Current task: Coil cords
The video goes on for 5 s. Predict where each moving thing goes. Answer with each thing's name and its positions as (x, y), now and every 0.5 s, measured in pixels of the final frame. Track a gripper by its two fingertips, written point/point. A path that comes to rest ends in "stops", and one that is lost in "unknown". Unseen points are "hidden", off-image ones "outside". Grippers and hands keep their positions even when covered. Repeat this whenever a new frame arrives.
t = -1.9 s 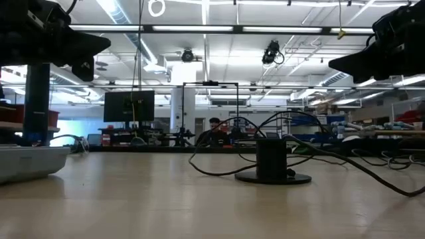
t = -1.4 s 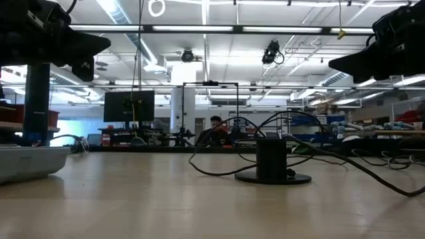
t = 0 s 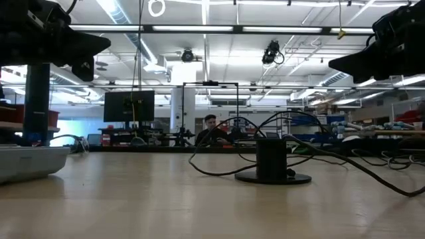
robot's left gripper: (110, 44)/(110, 43) (110, 44)/(110, 43) (110, 44)/(110, 43) (110, 41)/(110, 41) (109, 30)/(109, 30) (113, 36)/(110, 31) (117, 34)/(111, 24) (150, 65)/(148, 54) (202, 62)/(202, 47) (241, 114)/(246, 99) (260, 140)/(269, 125)

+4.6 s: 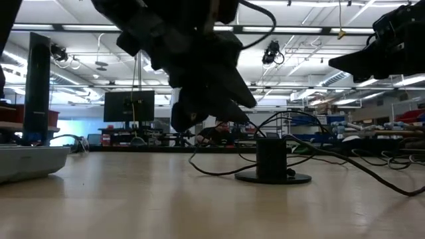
black wire spool: (272, 160) (280, 160) (283, 160) (281, 152) (282, 152) (287, 160) (287, 161) (301, 162) (317, 164) (332, 152) (314, 146)
black cord: (282, 149) (284, 149) (284, 149) (285, 148) (286, 148) (286, 149) (286, 150) (288, 150) (294, 149) (305, 146) (311, 147)
robot's left gripper: (247, 123)/(254, 108) (261, 139)/(270, 124) (274, 128)/(283, 113) (261, 141)/(271, 128) (264, 139)/(273, 126) (261, 140)/(271, 126) (258, 143)/(267, 129) (259, 142)/(270, 127) (273, 154)/(283, 140) (304, 112)/(304, 112) (312, 57)/(312, 57)

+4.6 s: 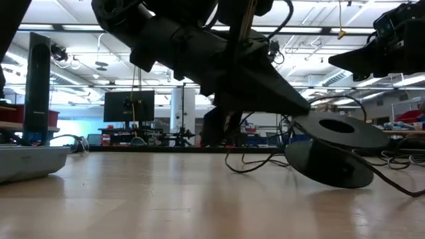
black wire spool: (335, 149) (308, 145) (292, 142) (292, 142) (292, 142) (292, 142) (292, 142) (302, 122) (292, 82) (231, 59) (204, 67)
black cord: (307, 145) (312, 148) (314, 149) (314, 149) (314, 149) (314, 149) (314, 149) (309, 149) (299, 147) (295, 147) (291, 147)
robot's left gripper: (308, 106)/(308, 105) (306, 46)/(306, 46) (258, 73)/(258, 73) (264, 63)/(264, 63) (263, 85)/(266, 75) (261, 116)/(266, 110) (262, 131)/(267, 126) (280, 120)/(280, 119) (286, 68)/(286, 68) (219, 45)/(219, 45) (174, 75)/(174, 75)

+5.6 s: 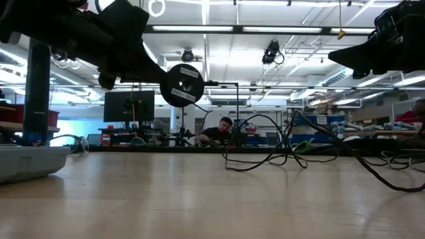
black wire spool: (182, 86) (181, 90) (181, 95) (185, 95) (203, 78) (204, 79) (207, 78) (213, 77) (219, 76) (222, 75) (223, 74)
robot's left gripper: (169, 78)/(169, 78) (160, 71)/(160, 71) (157, 74)/(157, 74) (175, 93)/(175, 93) (190, 75)/(190, 75) (190, 75)/(190, 75) (193, 74)/(193, 74) (196, 75)/(196, 75) (206, 76)/(206, 76) (210, 71)/(210, 71) (209, 70)/(212, 65)
robot's right gripper: (329, 56)/(329, 57) (329, 56)/(328, 57) (329, 56)/(329, 57) (329, 50)/(329, 50) (323, 84)/(323, 84) (289, 99)/(289, 99) (232, 72)/(232, 73) (230, 66)/(229, 70) (232, 67)/(231, 71) (232, 70)/(232, 70) (233, 68)/(233, 68)

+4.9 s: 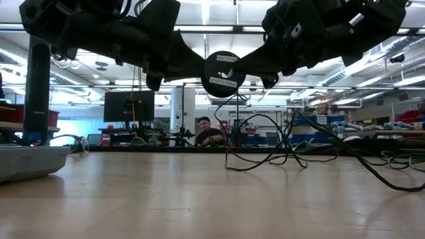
black wire spool: (222, 74) (227, 72) (223, 63) (219, 54) (217, 47) (216, 44) (203, 73) (188, 77) (174, 81) (159, 84) (158, 90)
robot's left gripper: (210, 71)/(213, 67) (198, 77)/(200, 71) (200, 73)/(202, 66) (203, 64)/(205, 57) (206, 56)/(207, 53) (206, 55)/(206, 55) (191, 82)/(191, 82) (167, 76)/(167, 76) (166, 87)/(166, 87) (149, 95)/(149, 95) (149, 97)/(149, 97)
robot's right gripper: (232, 69)/(232, 69) (237, 64)/(237, 64) (230, 46)/(230, 46) (232, 45)/(232, 45) (228, 38)/(228, 38) (227, 37)/(227, 37) (235, 54)/(233, 58) (242, 90)/(241, 93) (215, 113)/(216, 115) (208, 106)/(210, 107) (204, 106)/(205, 107)

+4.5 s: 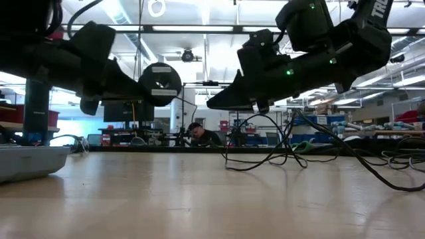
black wire spool: (159, 84) (158, 90) (156, 96) (159, 98) (161, 101) (161, 102) (162, 101) (163, 100) (163, 99) stops
robot's left gripper: (149, 95)/(149, 95) (149, 97)/(149, 97) (146, 106)/(146, 105) (149, 107)/(149, 107) (152, 107)/(152, 107) (151, 112)/(151, 112) (152, 110)/(152, 110) (153, 108)/(153, 108) (153, 108)/(153, 108) (153, 108)/(153, 108) (157, 101)/(157, 101)
robot's right gripper: (208, 106)/(210, 107) (204, 106)/(205, 107) (208, 116)/(210, 117) (208, 116)/(210, 117) (207, 113)/(209, 115) (207, 113)/(209, 114) (209, 119)/(211, 120) (206, 110)/(208, 111) (208, 108)/(208, 109) (207, 107)/(209, 108) (196, 104)/(200, 101)

